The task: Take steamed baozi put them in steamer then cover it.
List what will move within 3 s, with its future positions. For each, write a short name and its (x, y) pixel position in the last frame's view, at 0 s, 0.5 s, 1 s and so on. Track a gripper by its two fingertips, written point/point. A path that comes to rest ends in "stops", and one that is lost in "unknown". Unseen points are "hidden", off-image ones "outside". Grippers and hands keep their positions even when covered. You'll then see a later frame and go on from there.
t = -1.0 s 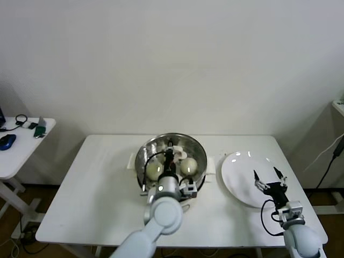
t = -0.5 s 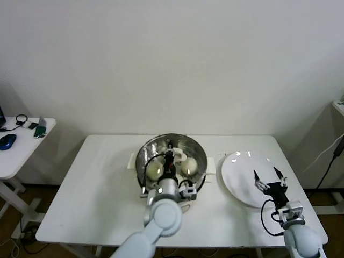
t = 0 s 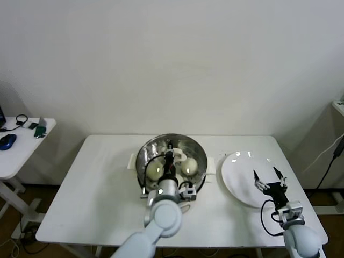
robot's left gripper: (171, 142)/(171, 143) (171, 140)/(172, 144) (168, 135)/(170, 148) (160, 142)/(164, 158) (122, 144)/(135, 158) (76, 158)/(102, 164) unknown

